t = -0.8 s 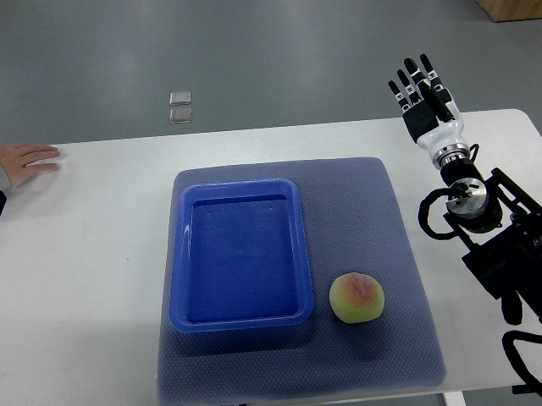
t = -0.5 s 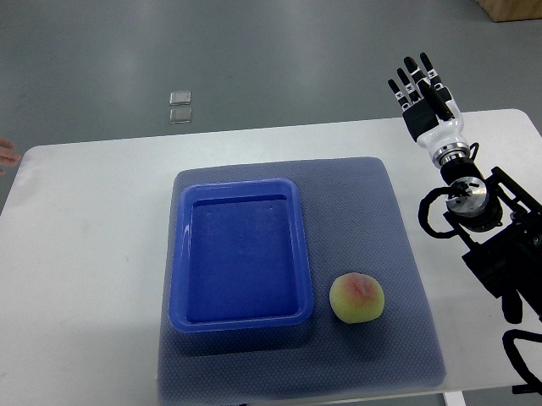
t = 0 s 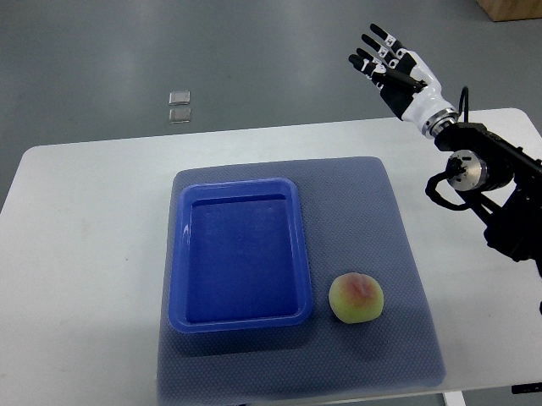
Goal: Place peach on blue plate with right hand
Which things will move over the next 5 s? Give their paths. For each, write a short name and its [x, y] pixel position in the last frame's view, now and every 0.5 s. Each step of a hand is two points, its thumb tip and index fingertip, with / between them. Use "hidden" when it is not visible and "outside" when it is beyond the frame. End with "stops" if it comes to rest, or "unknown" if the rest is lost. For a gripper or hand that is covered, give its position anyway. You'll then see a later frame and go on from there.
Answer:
yellow-red peach: [357, 298] [357, 298] [357, 298] [357, 298] [357, 298] [356, 298] [355, 299] [355, 300] [353, 260] [345, 167] [284, 167]
black and white robot hand: [377, 76]/[373, 26] [357, 165]/[319, 124] [358, 229]/[312, 194] [363, 283]/[311, 252] [377, 296]/[327, 263] [379, 306]/[331, 271] [376, 312]/[333, 275] [373, 317]/[334, 279] [370, 280]/[332, 241] [361, 189]/[321, 150] [299, 188]/[265, 148]

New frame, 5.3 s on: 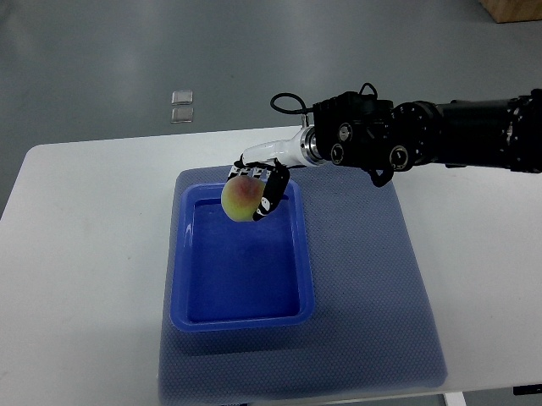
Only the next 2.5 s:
yellow-red peach: [244, 199] [257, 222] stops
black and white robot hand: [257, 217]/[229, 179] [268, 241]/[245, 203] [259, 238]/[229, 195] [259, 179]/[239, 129] [327, 99]/[327, 52] [406, 90]/[406, 52]

